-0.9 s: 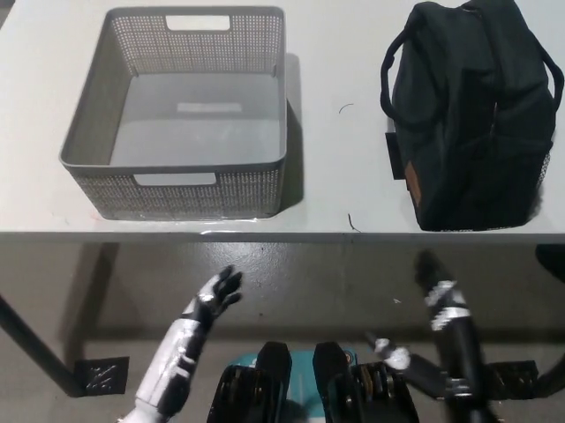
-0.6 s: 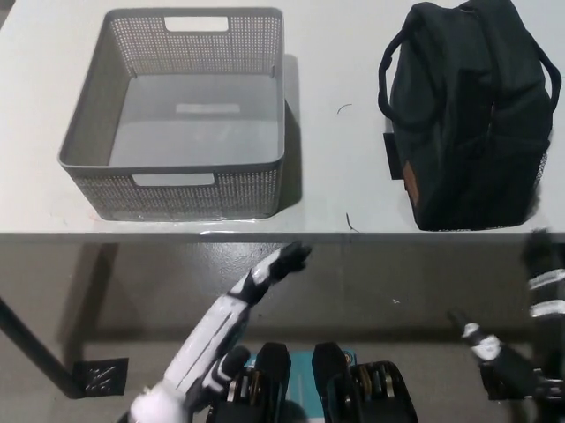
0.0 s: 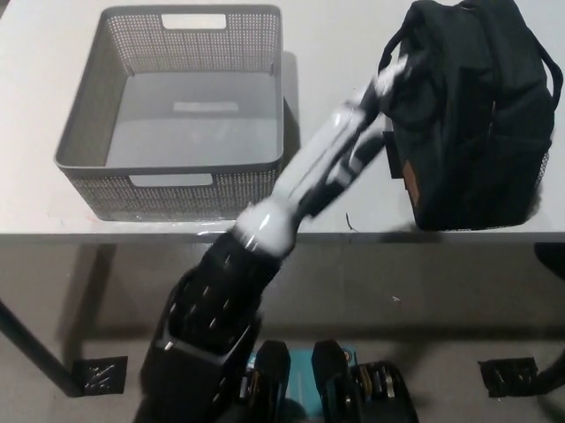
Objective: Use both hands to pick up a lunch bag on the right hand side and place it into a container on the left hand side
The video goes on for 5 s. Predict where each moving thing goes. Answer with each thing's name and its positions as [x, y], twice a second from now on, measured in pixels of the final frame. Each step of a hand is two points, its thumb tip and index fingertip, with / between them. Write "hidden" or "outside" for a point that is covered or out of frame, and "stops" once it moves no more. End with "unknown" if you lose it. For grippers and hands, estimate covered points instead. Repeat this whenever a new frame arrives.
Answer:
black lunch bag: [472, 115] [472, 115] [472, 115] [472, 115] [472, 115] [465, 112] [458, 109] [463, 95] [463, 61] [422, 17] [305, 11]
left robot hand: [381, 139]/[422, 54] outside outside [379, 0]/[403, 0] [363, 0]/[372, 13] [400, 50]/[399, 58] [426, 76]/[418, 81] [433, 55]/[425, 59] [433, 11]/[423, 13] outside outside
right robot hand: outside outside outside outside [556, 81]/[544, 39] [541, 94]/[531, 69] [530, 100]/[521, 85] [542, 76]/[532, 66] [548, 29]/[537, 22] outside outside

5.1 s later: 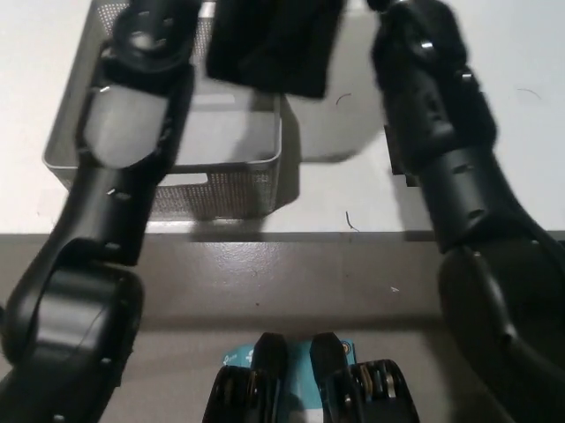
black lunch bag: [279, 12] [157, 50] [112, 48] [178, 66] [201, 79] [206, 81] stops
left robot hand: outside outside outside outside outside [3, 22]/[33, 2] [85, 162]/[127, 131] [136, 286]/[170, 253] [159, 328]/[186, 300] [157, 327]/[181, 297] [157, 317]/[182, 286]
right robot hand: outside outside outside [180, 3]/[237, 0] [308, 16]/[363, 0] [386, 19]/[466, 0] [398, 195]/[465, 88] [387, 334]/[444, 257] [365, 361]/[413, 305] [359, 353]/[408, 291] [354, 356]/[404, 286]

